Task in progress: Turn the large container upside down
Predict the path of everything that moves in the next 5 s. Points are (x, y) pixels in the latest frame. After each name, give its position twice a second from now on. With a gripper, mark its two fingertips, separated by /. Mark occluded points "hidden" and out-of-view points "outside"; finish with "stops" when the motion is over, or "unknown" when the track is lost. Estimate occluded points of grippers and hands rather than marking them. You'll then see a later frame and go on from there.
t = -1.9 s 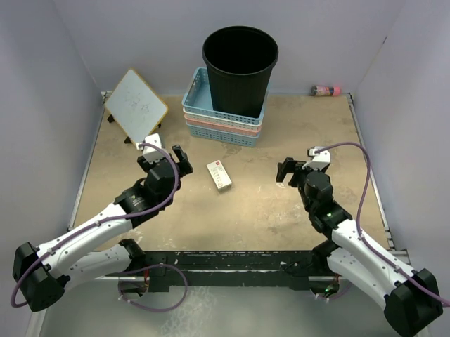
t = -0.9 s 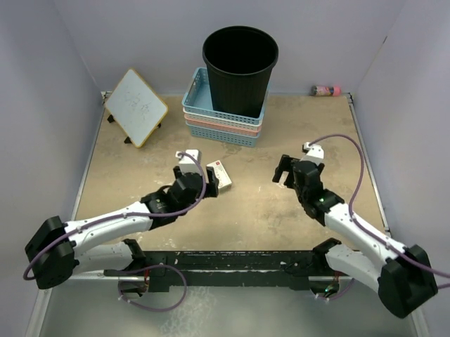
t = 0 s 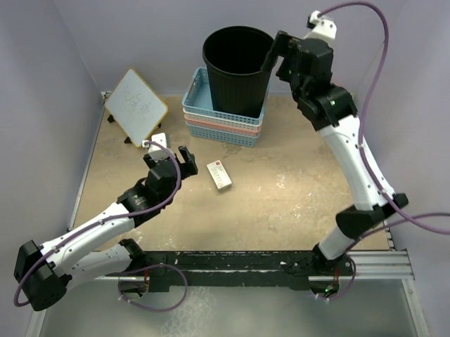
large black bin: (240, 70) (240, 70) (234, 68) (238, 63) (311, 50) (309, 112) (320, 126) (326, 130) (326, 130) (327, 131) (332, 141)
robot's left gripper: (170, 159)/(192, 155) (168, 161)/(190, 157) (169, 164)/(191, 160) (169, 166)/(191, 163) (173, 163)/(195, 161) (179, 157)/(201, 155) (179, 157)/(201, 155) (180, 158)/(202, 157) (183, 159)/(205, 157) (184, 161)/(206, 159) (207, 167)/(227, 168)
robot's right gripper: (270, 54)/(300, 63) (271, 60)/(292, 68) (271, 62)/(271, 62) (278, 55)/(279, 55) (360, 59)/(361, 59) (351, 108)/(352, 108) (358, 117)/(359, 117) (352, 102)/(381, 116) (298, 109)/(323, 108) (297, 120)/(310, 119) (306, 126)/(307, 126)

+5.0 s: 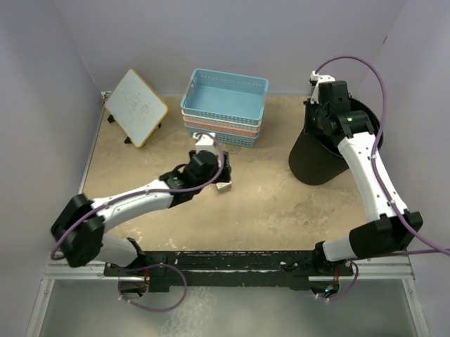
large black bin: (332, 142) (322, 152) (304, 155) (269, 168) (240, 194) (246, 192) (249, 200) (253, 204) (248, 190) (242, 188) (240, 188)
small white box: (219, 176) (219, 176) (198, 185) (184, 191) (181, 192) (181, 192) (181, 192) (181, 192) (180, 192) (174, 192) (170, 192)
robot's left gripper: (210, 167)/(230, 168) (237, 165)/(255, 166) (200, 176)/(217, 175) (169, 161)/(189, 155) (172, 159)/(191, 153) (170, 166)/(190, 159) (187, 190)/(203, 184) (204, 192)/(217, 184) (207, 164)/(222, 156) (231, 125)/(243, 120) (220, 128)/(236, 123)
robot's right gripper: (306, 126)/(307, 126) (310, 132)/(310, 132) (298, 138)/(299, 138) (271, 144)/(271, 144) (263, 170)/(264, 171) (274, 161)/(286, 165) (282, 162)/(292, 163) (284, 169)/(287, 169) (288, 160)/(291, 160) (278, 170)/(281, 171) (283, 167)/(293, 171)

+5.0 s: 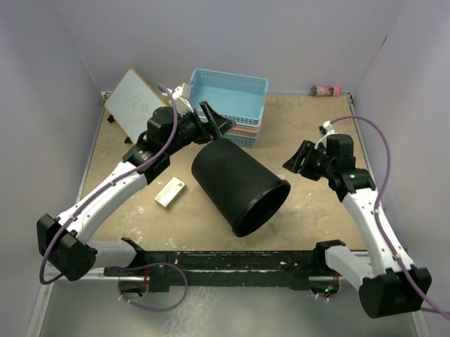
large black bin: (240, 187) (238, 189) (232, 192) (235, 188) (242, 181) (243, 180) (243, 181) (243, 182) (243, 182) (240, 172) (233, 156)
robot's left gripper: (218, 127)/(234, 122) (200, 138)/(217, 133) (202, 147)/(218, 142) (202, 151)/(217, 145) (201, 152)/(215, 146) (202, 151)/(216, 145) (202, 153)/(216, 147) (199, 160)/(214, 153) (203, 159)/(217, 151) (203, 139)/(216, 132) (218, 115)/(228, 110)
robot's right gripper: (285, 165)/(296, 169) (285, 166)/(302, 171) (268, 185)/(278, 196) (266, 167)/(278, 178) (265, 148)/(280, 155) (271, 154)/(287, 160) (282, 162)/(293, 165) (283, 163)/(287, 165) (282, 162)/(285, 163) (281, 157)/(283, 158) (275, 170)/(278, 171)

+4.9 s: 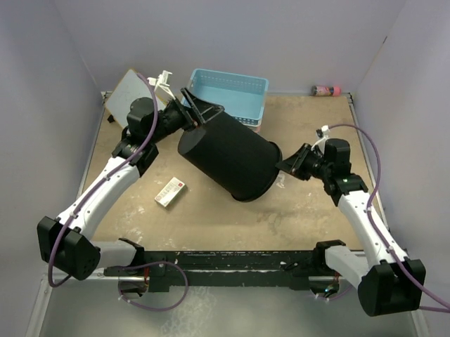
large black bin: (231, 156) (252, 159) (254, 155) (254, 155) (287, 134) (311, 121) (312, 120) (316, 115) (329, 101) (335, 96) (336, 95)
robot's left gripper: (213, 115)/(224, 109) (240, 128)/(251, 124) (213, 132)/(229, 131) (212, 169)/(230, 177) (258, 148)/(273, 156) (272, 142)/(288, 151) (205, 148)/(227, 151) (184, 168)/(207, 165) (182, 168)/(205, 166) (179, 164)/(202, 163) (193, 117)/(218, 120)
robot's right gripper: (277, 165)/(279, 167) (275, 183)/(281, 187) (299, 159)/(314, 166) (314, 147)/(336, 156) (318, 151)/(341, 160) (321, 154)/(347, 161) (272, 166)/(294, 170) (278, 142)/(300, 151) (307, 125)/(326, 136) (315, 122)/(334, 135) (294, 143)/(315, 154)

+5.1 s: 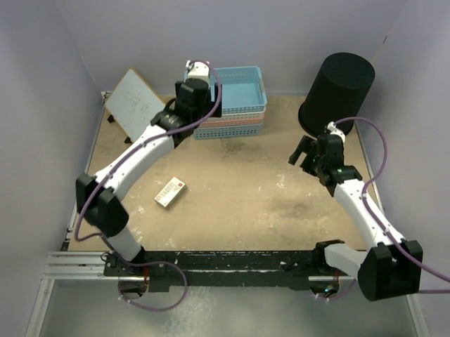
blue perforated basket: (225, 92) (225, 92) (227, 95) (219, 104) (232, 94) (274, 104) (294, 141) (305, 169) (303, 180) (301, 188) (297, 190)
white perforated basket: (225, 99) (225, 99) (227, 102) (217, 112) stops
pink perforated basket: (225, 105) (225, 105) (227, 108) (217, 119) stops
blue perforated basket: (225, 113) (225, 113) (227, 116) (217, 127) stops
robot's left gripper: (194, 102)/(218, 104) (215, 108)/(233, 116) (227, 114)/(234, 117) (238, 118)/(239, 118) (239, 85)/(241, 86) (273, 103)/(274, 104) (291, 131)/(291, 130) (295, 156)/(295, 156) (286, 165)/(287, 160) (265, 175)/(276, 172) (243, 162)/(258, 162)
robot's right gripper: (292, 157)/(313, 168) (296, 166)/(318, 176) (294, 170)/(316, 181) (294, 170)/(316, 180) (302, 163)/(326, 173) (349, 145)/(373, 166) (374, 147)/(399, 173) (370, 147)/(395, 171) (364, 147)/(390, 171) (338, 146)/(365, 163) (305, 154)/(330, 163)

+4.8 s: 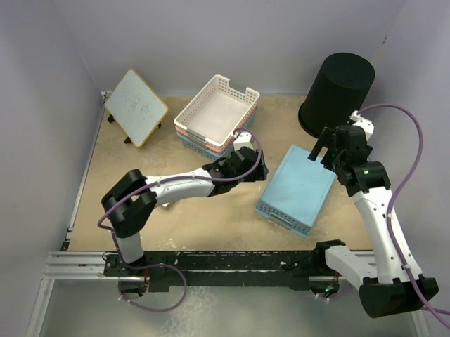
blue perforated basket: (297, 190) (297, 190) (303, 193) (345, 198) (358, 199) (364, 199) (369, 200) stops
white perforated basket: (217, 112) (217, 112) (217, 112) (217, 112) (217, 112) (217, 112) (217, 112) (217, 112) (210, 116) (208, 116) (206, 89)
pink perforated basket: (217, 119) (217, 119) (217, 119) (217, 119) (217, 119) (217, 119) (217, 119) (217, 119) (211, 123) (213, 127) (215, 129)
blue perforated basket: (217, 127) (217, 127) (217, 127) (217, 127) (217, 127) (217, 127) (217, 127) (217, 127) (211, 132) (213, 135) (214, 137)
robot's left gripper: (252, 170)/(266, 170) (216, 151)/(232, 149) (194, 151)/(211, 148) (199, 153)/(217, 150) (201, 153)/(219, 150) (206, 150)/(224, 149) (204, 130)/(224, 130) (230, 120)/(246, 125) (234, 125)/(236, 126) (236, 122)/(237, 122) (232, 94)/(234, 95)
robot's right gripper: (316, 152)/(343, 164) (271, 163)/(294, 169) (246, 180)/(270, 182) (290, 177)/(314, 184) (299, 185)/(323, 193) (314, 178)/(337, 189) (308, 168)/(330, 181) (300, 166)/(322, 178) stops

